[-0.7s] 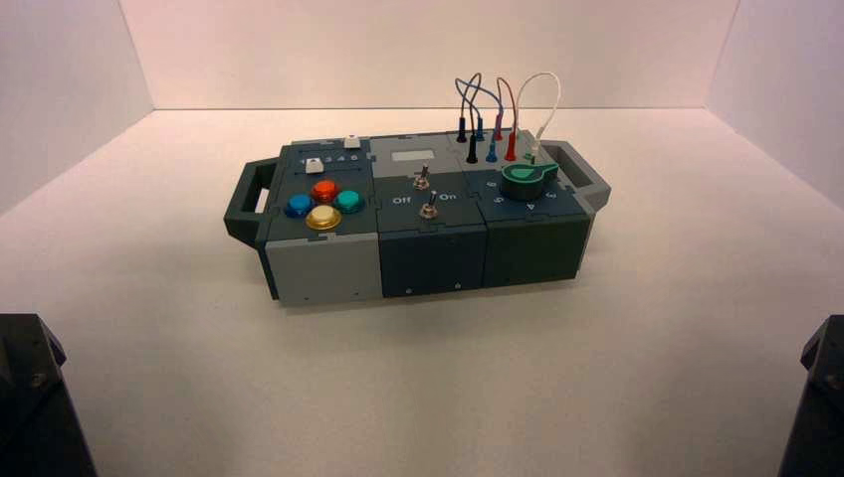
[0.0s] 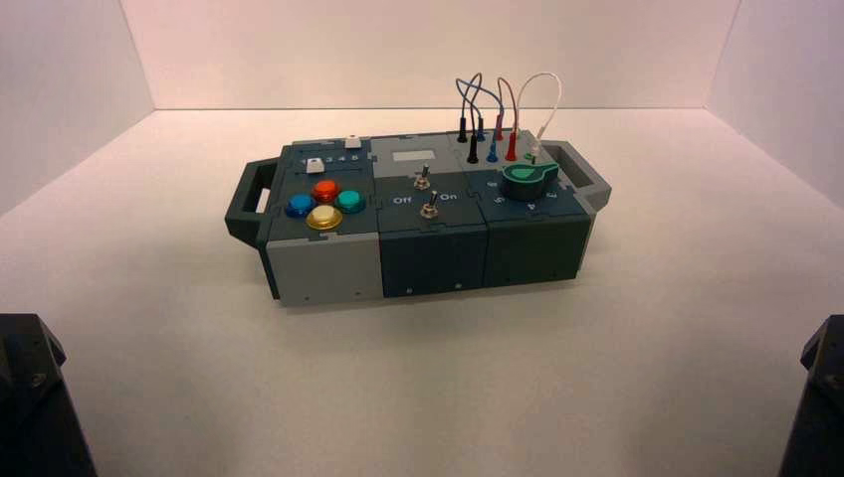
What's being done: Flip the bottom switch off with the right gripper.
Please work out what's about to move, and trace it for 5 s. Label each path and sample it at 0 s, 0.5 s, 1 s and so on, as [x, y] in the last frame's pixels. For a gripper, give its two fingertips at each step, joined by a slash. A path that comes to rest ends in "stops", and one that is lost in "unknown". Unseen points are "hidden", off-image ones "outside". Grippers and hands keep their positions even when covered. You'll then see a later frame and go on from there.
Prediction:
robot's left gripper: outside [157, 15]/[157, 15] [175, 71]/[175, 71] [188, 102]/[188, 102] [211, 131]/[211, 131] [246, 159]/[246, 159] [258, 182]/[258, 182] [269, 187]/[269, 187] stops
robot's right gripper: outside outside outside outside [637, 9]/[637, 9] [623, 13]/[624, 13] [612, 36]/[613, 36] [574, 48]/[575, 49] [532, 98]/[533, 98] [482, 133]/[483, 133] [466, 177]/[467, 177]

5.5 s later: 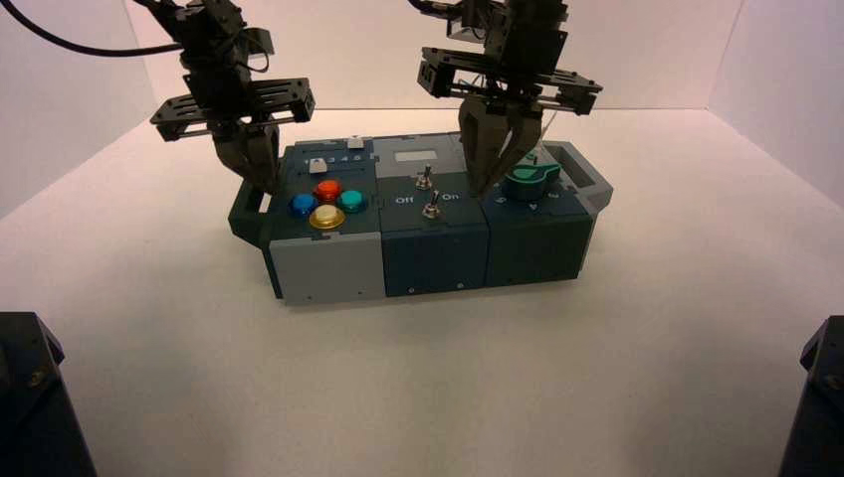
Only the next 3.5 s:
robot's right gripper: [477, 181]/[478, 181] [467, 187]/[468, 187] [455, 198]/[456, 197] [450, 196]/[451, 196] [439, 197]/[440, 197] [432, 202]/[433, 202] [423, 211]/[424, 211] [414, 203]/[414, 203]

